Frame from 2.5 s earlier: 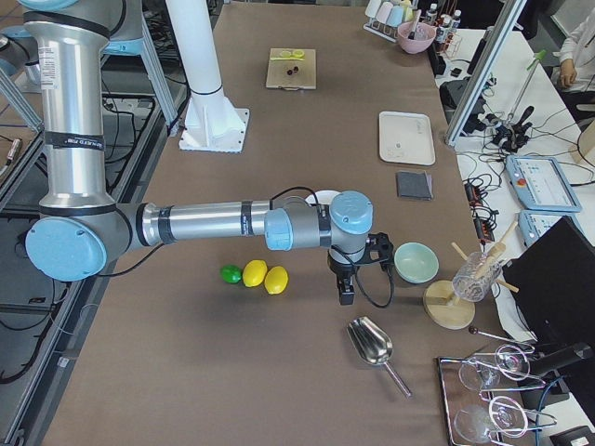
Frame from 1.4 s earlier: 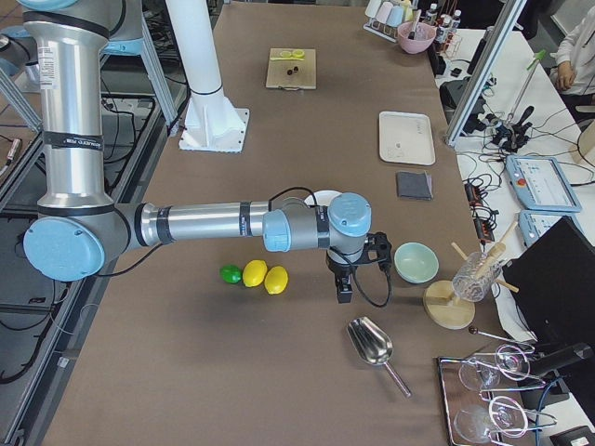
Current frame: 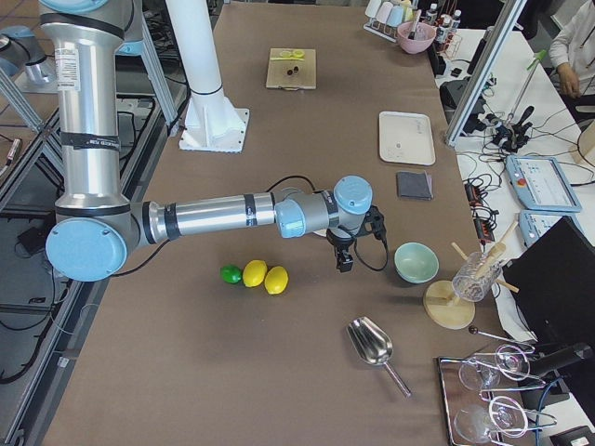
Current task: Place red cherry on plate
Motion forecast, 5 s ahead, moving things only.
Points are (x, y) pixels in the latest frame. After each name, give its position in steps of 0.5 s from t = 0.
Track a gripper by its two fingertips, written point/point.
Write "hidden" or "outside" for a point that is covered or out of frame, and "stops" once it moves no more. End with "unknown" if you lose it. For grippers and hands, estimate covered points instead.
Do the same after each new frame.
round white plate: (328, 210) (328, 210) (328, 210) (328, 208) (327, 204) (326, 201) (319, 178) (310, 151) (304, 131) stops
robot's left gripper: outside outside outside outside outside outside (332, 7)/(331, 15) (320, 33)/(322, 41) (303, 55)/(306, 64) (295, 65)/(298, 73) (294, 68)/(296, 74)
robot's right gripper: (331, 238)/(339, 265) (331, 232)/(336, 254) (331, 233)/(333, 248) (330, 230)/(332, 244) (328, 231)/(329, 241) (329, 230)/(329, 231) (328, 186)/(328, 187) (308, 151)/(308, 152) (300, 144)/(300, 145) (302, 140)/(301, 148) (304, 133)/(302, 151)

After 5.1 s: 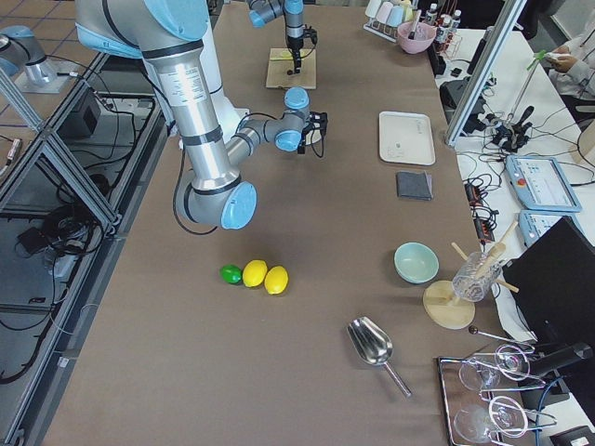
pair of dark red cherries: (293, 71) (295, 74) (297, 82) (300, 97) (302, 113) (303, 120) stops
robot's left gripper: (294, 68)/(295, 73) (293, 69)/(294, 71) (301, 77)/(302, 78) (308, 99)/(309, 100) (304, 113)/(305, 114) (302, 113)/(305, 117) (313, 91)/(317, 99) (326, 42)/(324, 53) (334, 0)/(327, 9) outside outside
robot's right gripper: (304, 132)/(303, 151) (307, 130)/(305, 149) (323, 135)/(320, 156) (333, 159)/(331, 183) (323, 198)/(324, 224) (319, 211)/(321, 238) (320, 212)/(322, 239) (323, 222)/(326, 250) (324, 225)/(328, 254) (320, 232)/(324, 262) (319, 240)/(323, 270)

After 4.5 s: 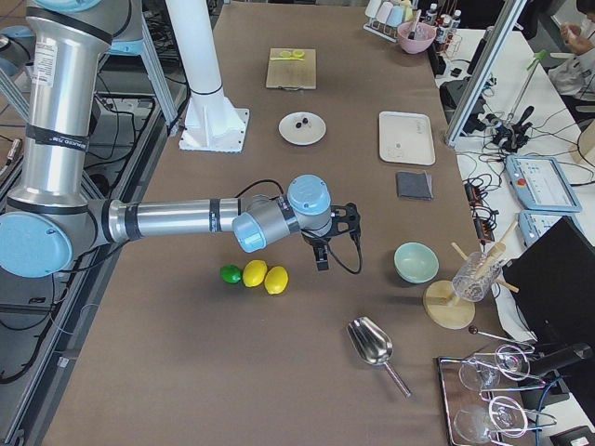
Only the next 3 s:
robot's right gripper: (319, 233)/(324, 262) (319, 241)/(323, 271) (318, 247)/(323, 276) (319, 247)/(324, 277) (323, 250)/(328, 281) (323, 258)/(328, 290) (317, 268)/(320, 300)

